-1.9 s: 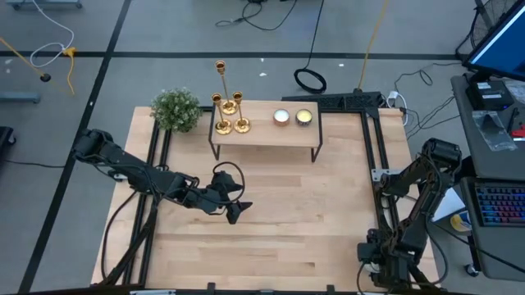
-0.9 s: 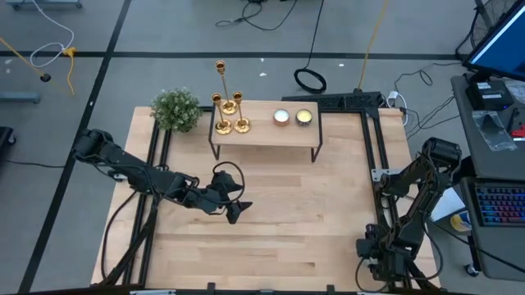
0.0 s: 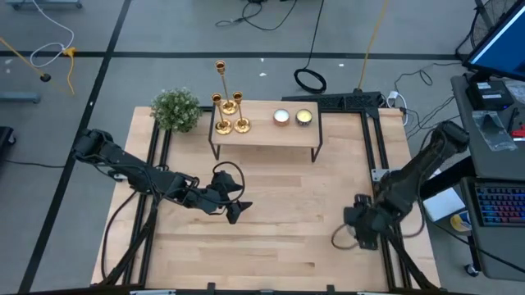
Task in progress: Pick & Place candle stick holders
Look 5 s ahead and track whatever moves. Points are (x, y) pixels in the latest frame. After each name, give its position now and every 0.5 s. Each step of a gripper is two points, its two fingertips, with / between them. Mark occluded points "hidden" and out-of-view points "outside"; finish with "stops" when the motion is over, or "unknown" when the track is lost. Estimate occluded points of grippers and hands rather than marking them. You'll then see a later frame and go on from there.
silver tin with pale candle: (355, 229) (330, 194) hidden hidden (294, 132) (293, 129) (293, 128) hidden hidden (293, 128) (293, 128)
robot's right gripper: (355, 238)/(354, 222) (330, 203)/(329, 187) (303, 159)/(303, 143) (298, 142)/(300, 127) (294, 141)/(295, 126) (292, 140)/(293, 124) (294, 135)/(294, 118) (293, 136)/(293, 119) (294, 135)/(294, 117) (301, 143)/(302, 124) (329, 154)/(334, 135)

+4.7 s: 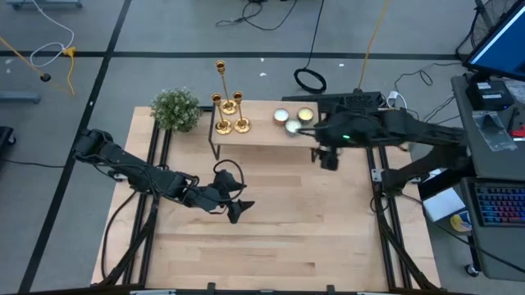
robot's left gripper: (247, 187)/(256, 202) (248, 190)/(250, 211) (235, 186)/(234, 208) (214, 179)/(209, 199) (195, 165)/(191, 186) (205, 174)/(200, 195) (201, 168)/(198, 189) (203, 169)/(201, 189) stops
robot's right gripper: (310, 147)/(314, 127) (335, 160)/(339, 141) (351, 167)/(350, 150) (364, 160)/(363, 144) (359, 162)/(359, 146) (346, 165)/(348, 150) (351, 160)/(354, 146) (333, 170)/(336, 157) (333, 182)/(333, 167) stops

